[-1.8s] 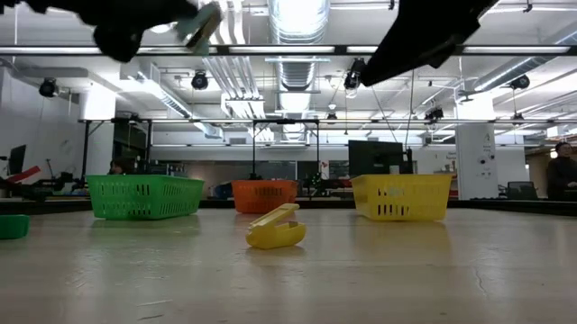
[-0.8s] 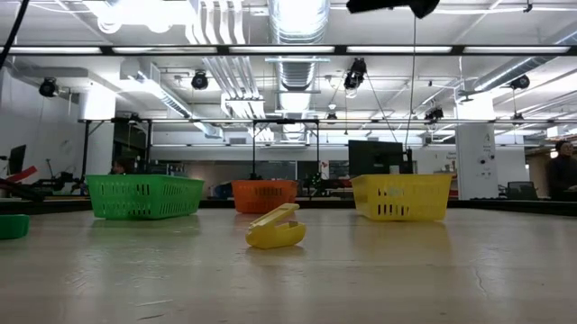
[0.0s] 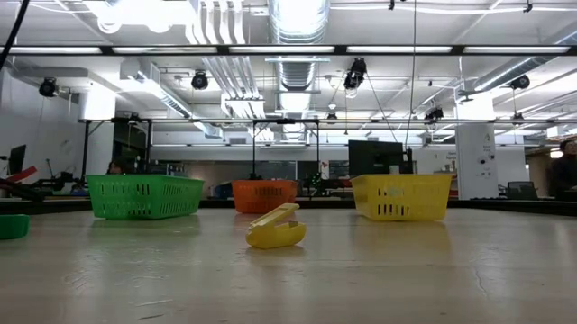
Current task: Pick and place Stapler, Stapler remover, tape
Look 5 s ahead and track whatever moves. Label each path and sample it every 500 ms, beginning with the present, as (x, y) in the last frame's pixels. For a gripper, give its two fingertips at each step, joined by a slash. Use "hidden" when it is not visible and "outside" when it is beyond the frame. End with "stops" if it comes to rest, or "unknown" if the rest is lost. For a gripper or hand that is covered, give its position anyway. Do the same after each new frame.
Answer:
pale green staple remover: hidden hidden hidden hidden (380, 103) (384, 122) (389, 146) hidden hidden hidden hidden
robot's right gripper: outside outside outside (340, 8)/(340, 8) (377, 102)/(377, 102) (396, 158)/(396, 158) (395, 167)/(395, 167) (390, 167)/(395, 166) (382, 166)/(388, 165) (368, 135)/(368, 135) (373, 68)/(373, 68)

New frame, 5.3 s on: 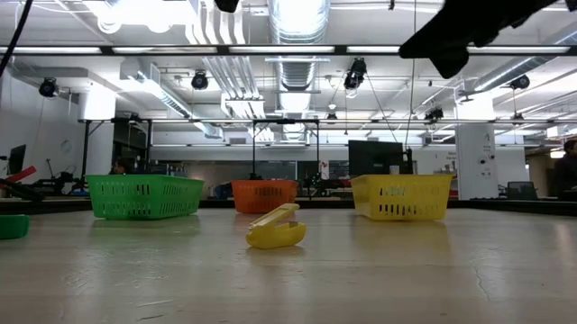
yellow stapler: (276, 229) (276, 229) (276, 229) (276, 229) (276, 229) (274, 225) (263, 210) (252, 194) (211, 157) (156, 123) (132, 160)
robot's left gripper: outside (295, 2)/outside (293, 108)/(303, 93) (289, 159)/(302, 146) (283, 154)/(297, 141) (280, 194)/(297, 195) (278, 198)/(287, 200) (269, 179)/(278, 180) (208, 125)/(215, 127) (153, 108)/(160, 109) (134, 147)/(142, 148)
robot's right gripper: (396, 56)/(396, 56) (436, 52)/(436, 52) (454, 34)/(454, 34) (479, 41)/(479, 41) (493, 92)/(493, 92) stops

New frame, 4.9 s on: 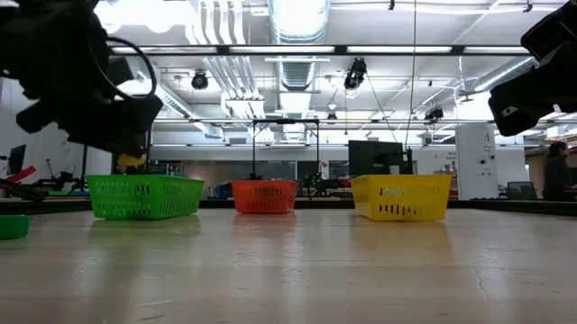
yellow stapler: (132, 156) (133, 176) hidden hidden hidden hidden hidden hidden hidden hidden hidden
dark green stapler: (11, 226) (11, 226) (11, 226) (11, 226) (10, 226) (9, 225) (8, 224) (7, 224) (7, 224) (30, 203) (68, 168)
robot's left gripper: (132, 140)/(140, 141) (137, 157)/(145, 157) (136, 157)/(150, 157) (136, 141)/(143, 142) (62, 150)/(51, 146) (38, 197)/(21, 203) (35, 196)/(22, 205) (33, 197)/(22, 206) (12, 218)/(3, 226) (25, 217)/(20, 222) (36, 212)/(34, 215)

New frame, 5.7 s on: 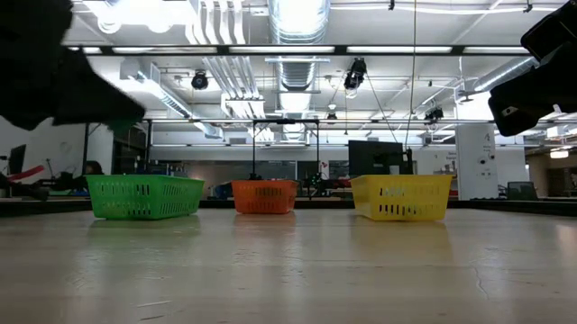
robot's left gripper: (140, 104)/(145, 101) (172, 103)/(180, 103) (162, 147)/(170, 149) (155, 156)/(166, 158) (150, 158)/(173, 162) (202, 138)/(221, 137) (237, 125)/(237, 124) (281, 81)/(281, 80) (248, 105)/(248, 103) (196, 88)/(194, 86) (174, 72)/(172, 69)
robot's right gripper: (493, 95)/(493, 95) (493, 95)/(493, 95) (493, 95)/(493, 95) (493, 95)/(493, 95) (493, 95)/(493, 95) (493, 95)/(493, 95) (493, 95)/(493, 95) (493, 96)/(493, 96) (478, 72)/(478, 72) (473, 63)/(473, 63) (480, 64)/(480, 64)

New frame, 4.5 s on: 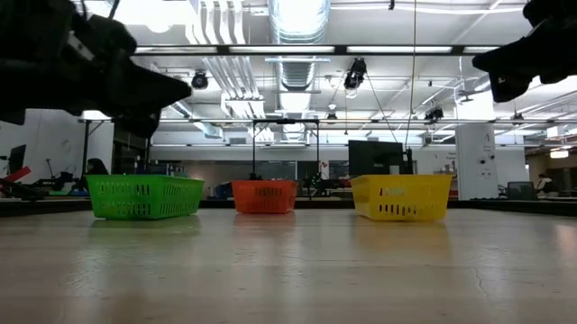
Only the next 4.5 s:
robot's left gripper: (196, 88)/(194, 86) (174, 72)/(172, 69) (147, 75)/(144, 72) (129, 66)/(126, 64) (126, 79)/(123, 77) stops
robot's right gripper: (473, 63)/(473, 63) (480, 64)/(480, 64) (475, 76)/(475, 76) (467, 93)/(467, 93) (468, 104)/(467, 104) stops

